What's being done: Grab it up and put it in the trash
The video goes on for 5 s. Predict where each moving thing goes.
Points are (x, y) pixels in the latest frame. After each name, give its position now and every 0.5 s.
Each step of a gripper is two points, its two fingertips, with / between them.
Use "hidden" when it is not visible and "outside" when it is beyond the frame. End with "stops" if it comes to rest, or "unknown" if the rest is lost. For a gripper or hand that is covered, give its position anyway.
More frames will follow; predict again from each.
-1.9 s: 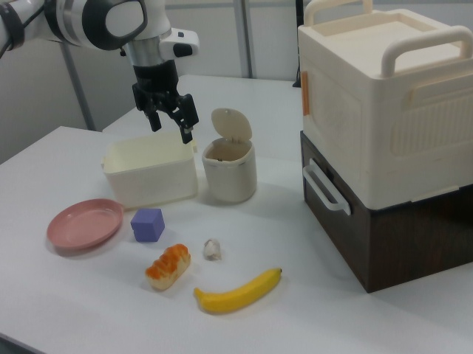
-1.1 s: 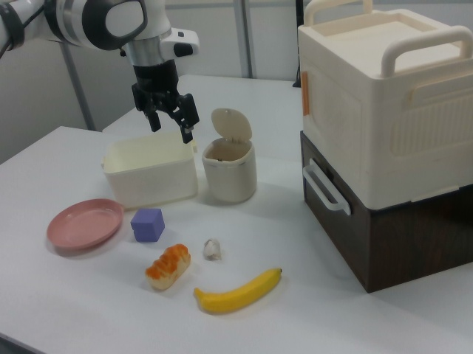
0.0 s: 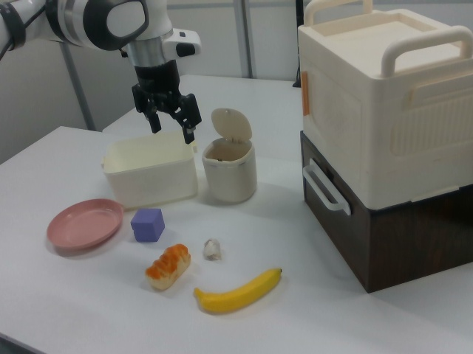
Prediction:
crumpled white paper ball: (212, 249) (212, 249) (212, 249) (212, 249) (212, 249) (212, 249) (212, 249) (212, 249) (212, 249) (211, 245) (209, 236)
gripper: (190, 141)/(159, 132) (189, 142)/(159, 132) (189, 145)/(159, 135) (187, 147)/(156, 138) (186, 153)/(156, 145) (202, 174)/(177, 170) (215, 210)/(190, 209) (225, 237)/(201, 238) (226, 237)/(203, 239) (221, 246)/(200, 249) (216, 245)/(212, 245)

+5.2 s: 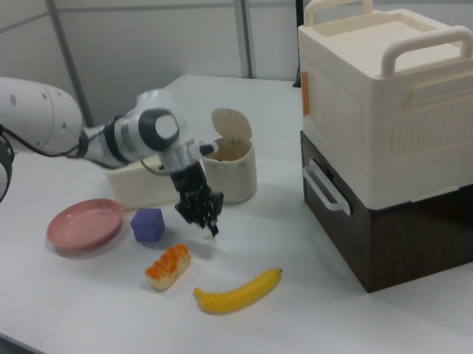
crumpled white paper ball: (208, 232) (207, 195) (205, 157) (210, 149) (216, 143) (220, 137) hidden hidden hidden hidden hidden
gripper: (216, 235)/(211, 235) (220, 195)/(214, 196) (212, 158)/(207, 157) (219, 144)/(215, 142) (225, 140)/(222, 137) (226, 137)/(224, 134) (224, 144)/(222, 141) (226, 146)/(220, 137) (226, 154)/(212, 149) (217, 147)/(192, 146) (219, 130)/(185, 128)

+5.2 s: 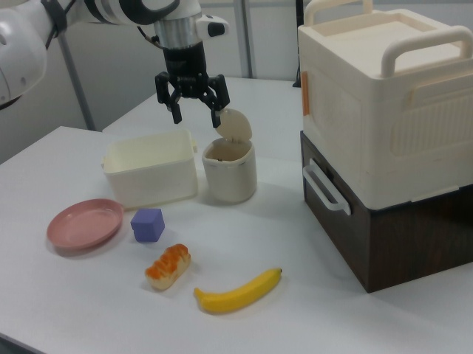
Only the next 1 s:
gripper: (217, 127)/(181, 124) (208, 133)/(176, 127) (185, 136)/(154, 128)

